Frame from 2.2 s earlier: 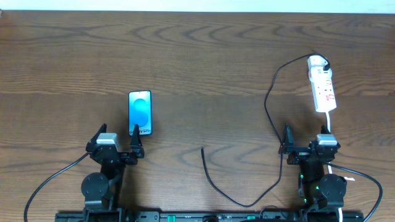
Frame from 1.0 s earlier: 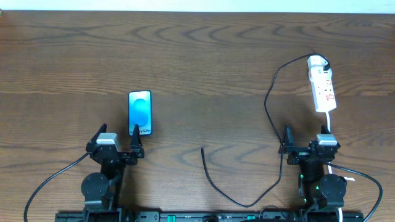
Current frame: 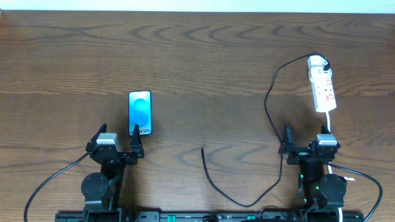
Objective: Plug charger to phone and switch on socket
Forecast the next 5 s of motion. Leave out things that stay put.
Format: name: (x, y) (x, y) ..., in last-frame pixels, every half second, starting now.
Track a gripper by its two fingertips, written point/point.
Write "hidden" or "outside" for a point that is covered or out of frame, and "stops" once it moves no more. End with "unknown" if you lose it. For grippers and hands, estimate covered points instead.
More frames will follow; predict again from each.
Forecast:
robot's left gripper: (107, 125)/(136, 126) (107, 125)/(136, 126) (107, 125)/(136, 126) (107, 125)/(136, 126) (105, 123)/(135, 125) (102, 109)/(134, 110) (104, 88)/(136, 91) (104, 78)/(135, 81) (110, 82)/(139, 83) (115, 99)/(143, 99) (116, 98)/(143, 98)

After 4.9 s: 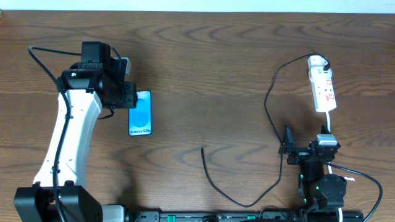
robot's left gripper: (122, 98)/(136, 99) (114, 100)/(143, 98) (122, 108)/(151, 106) (124, 110)/(152, 109) (126, 108)/(152, 107) (125, 108)/(152, 106) (123, 107)/(150, 105) (124, 110)/(151, 108) stops

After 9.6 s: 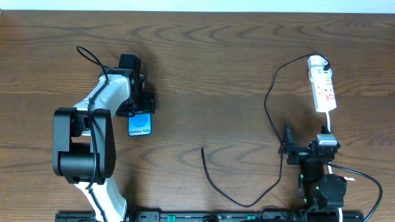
blue-screen smartphone: (139, 113) (139, 113) (139, 113) (139, 113) (139, 112) (138, 110) (152, 110) (173, 104) (185, 89) (189, 77) (191, 71)
robot's left gripper: (130, 113)/(150, 112) (130, 113)/(150, 112) (130, 113)/(150, 112) (130, 113)/(150, 112) (130, 113)/(150, 112) (128, 109)/(148, 108) (139, 112)/(158, 109) (171, 107)/(184, 100) (180, 98)/(189, 82) (187, 85)/(191, 65) (191, 80)/(192, 57)

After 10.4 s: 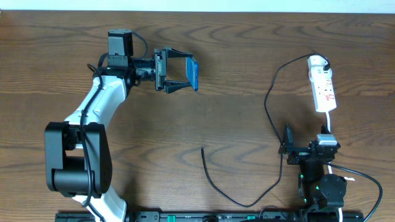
blue-screen smartphone: (191, 72) (191, 72) (190, 70) (187, 67) (183, 62) (182, 57) (181, 54) (181, 46) (189, 45) (197, 45) (202, 45)
robot's left gripper: (191, 81)/(192, 57) (191, 81)/(192, 57) (190, 79)/(191, 56) (185, 74)/(189, 54) (180, 69)/(185, 51) (178, 62)/(184, 46) (177, 59)/(183, 42) (176, 56)/(180, 37) (189, 52)/(194, 33) (199, 54)/(204, 36) (201, 51)/(205, 33)
robot's right gripper: (287, 126)/(320, 127) (287, 126)/(321, 127) (287, 126)/(321, 127) (287, 126)/(320, 127) (287, 126)/(321, 127) (287, 124)/(321, 124) (275, 124)/(306, 116) (259, 94)/(285, 81) (230, 87)/(250, 72) (218, 90)/(238, 68) (219, 77)/(241, 64)

